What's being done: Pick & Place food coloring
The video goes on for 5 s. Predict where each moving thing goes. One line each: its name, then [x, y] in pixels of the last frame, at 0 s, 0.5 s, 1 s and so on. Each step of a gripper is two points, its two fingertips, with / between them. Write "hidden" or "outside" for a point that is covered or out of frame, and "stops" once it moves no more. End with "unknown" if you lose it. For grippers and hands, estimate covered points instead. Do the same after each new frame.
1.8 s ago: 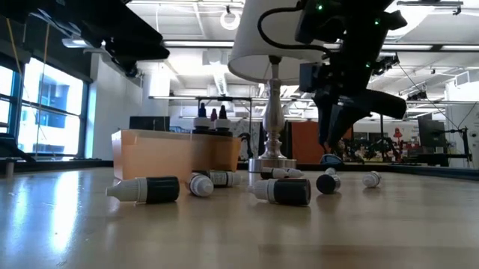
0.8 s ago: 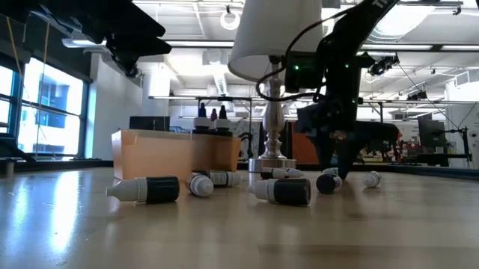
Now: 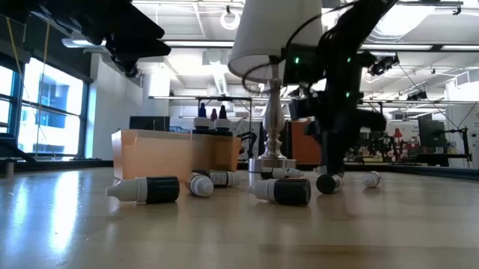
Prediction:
white-capped food coloring bottle: [329, 172] [303, 163] [278, 154] [254, 143] [232, 132] hidden hidden hidden hidden hidden hidden
robot's left gripper: [169, 47]/[163, 31] [174, 39]/[169, 24] [174, 29]/[168, 12] [173, 29]/[166, 12] [171, 33]/[164, 17] [174, 28]/[167, 12] [161, 10]/outside [156, 24]/[153, 14] [157, 28]/[151, 15] [149, 34]/[140, 17] [145, 56]/[128, 34]
robot's right gripper: [330, 176]/[327, 176] [237, 75]/[237, 75] [264, 128]/[261, 127] [278, 193]/[272, 188] [267, 183]/[266, 182] [182, 57]/[184, 59] [154, 109]/[158, 109] [139, 125]/[144, 123] [148, 121]/[155, 116] [144, 85]/[149, 78] [279, 86]/[278, 80]

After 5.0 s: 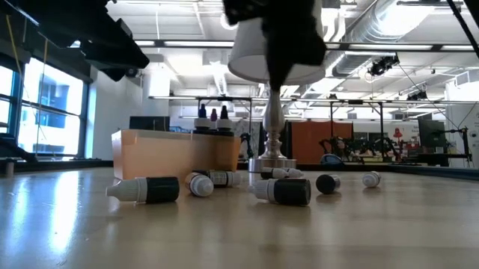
dark food coloring bottle: [144, 190] [144, 190] [144, 190] [148, 189] [148, 188] [152, 180] [156, 171] [159, 165] [162, 172] stops
robot's left gripper: [145, 56]/[128, 34] [152, 89]/[136, 66] [168, 146]/[168, 137] [161, 191]/[161, 194] [162, 193]/[161, 196] [182, 89]/[184, 88] [158, 134]/[162, 136] [157, 167]/[161, 169] [161, 169]/[164, 171] [162, 169]/[165, 171] [165, 154]/[170, 157]
robot's right gripper: [279, 86]/[278, 80] [297, 112]/[296, 110] [298, 68]/[296, 75] [302, 74]/[300, 79] [297, 80]/[297, 84] [297, 80]/[296, 85] [298, 80]/[297, 85] [299, 85]/[298, 90] stops

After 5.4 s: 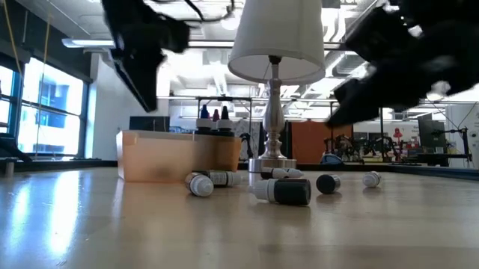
reddish food coloring bottle: [371, 179] [371, 179] [366, 175] [361, 171] [287, 100] [191, 97] hidden hidden hidden hidden hidden
robot's left gripper: [151, 110]/[155, 109] [118, 48]/[118, 41] [103, 29]/[101, 18] [105, 28]/[103, 16] [111, 25]/[110, 13] [115, 22]/[116, 12] [114, 22]/[115, 12] [113, 22]/[114, 11] [126, 39]/[128, 25] [195, 111]/[183, 100] [212, 178]/[200, 175]
robot's right gripper: [334, 118]/[326, 121] [368, 172]/[359, 168] [369, 184]/[361, 181] [370, 188]/[365, 185] [276, 49]/[276, 54] [168, 91]/[173, 91] [137, 130]/[145, 128] [142, 78]/[154, 75] [294, 26]/[292, 28] [329, 63]/[327, 64] [331, 62]/[329, 64]

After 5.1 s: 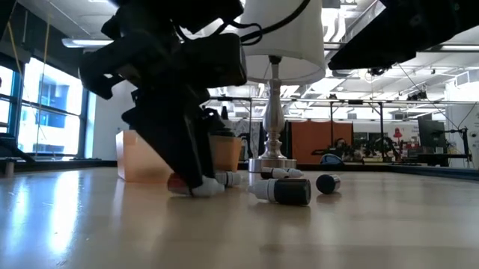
red food coloring bottle: [195, 185] [192, 185] [192, 185] [186, 160] [166, 116] [153, 135] [151, 165] [149, 170] [148, 174] stops
robot's left gripper: [209, 181]/[196, 179] [210, 189]/[203, 186] [208, 191]/[197, 191] [205, 186]/[202, 185] [180, 97]/[179, 99] [162, 145]/[162, 149] [154, 154]/[155, 158] [160, 155]/[160, 160] [151, 141]/[152, 147] [146, 51]/[147, 49] [118, 20]/[116, 13]
robot's right gripper: [331, 61]/[329, 63] [330, 59]/[328, 62] [330, 57]/[328, 61] [330, 57]/[328, 61] [331, 56]/[328, 61] [330, 53]/[327, 58] [329, 51]/[327, 56] [329, 50]/[326, 56] [344, 44]/[335, 53] [332, 134]/[320, 133] [327, 193]/[316, 189]

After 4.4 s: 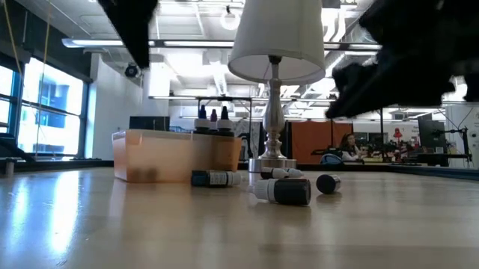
dark food coloring bottle: [328, 184] [321, 183] [309, 173] [224, 118] hidden hidden hidden hidden hidden hidden hidden
robot's left gripper: [147, 71]/[147, 70] [120, 20]/[117, 12] [116, 24]/[115, 17] stops
robot's right gripper: [338, 111]/[325, 112] [332, 189]/[320, 185] [314, 192]/[307, 188] [204, 65]/[207, 67] [156, 131]/[161, 129] [149, 125]/[158, 121] [204, 68]/[210, 64] [279, 122]/[284, 118] [282, 154]/[287, 153] [288, 172]/[293, 169] [290, 176]/[292, 175]

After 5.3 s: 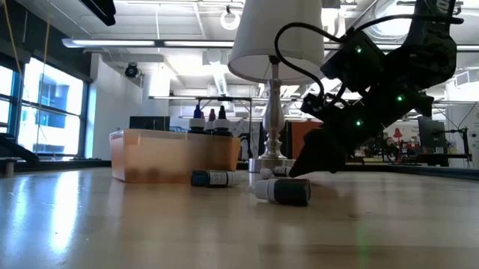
labelled dark food coloring bottle: [289, 172] [249, 95] [186, 103] [163, 153] [157, 172] stops
robot's left gripper: [115, 23]/[115, 13] [116, 22]/[116, 13] [122, 18]/[124, 6] [120, 19]/[121, 8] [131, 16]/[132, 2] [212, 19]/outside [282, 132]/[282, 116] [282, 193]/[282, 189] [284, 193]/[288, 186] [285, 193]/[288, 188] [287, 194]/[288, 194]
robot's right gripper: [291, 174]/[292, 173] [259, 108]/[260, 109] [185, 84]/[187, 84] [166, 125]/[171, 125] [189, 97]/[196, 97] [327, 81]/[323, 84] [356, 83]/[349, 89] [354, 69]/[348, 76] stops

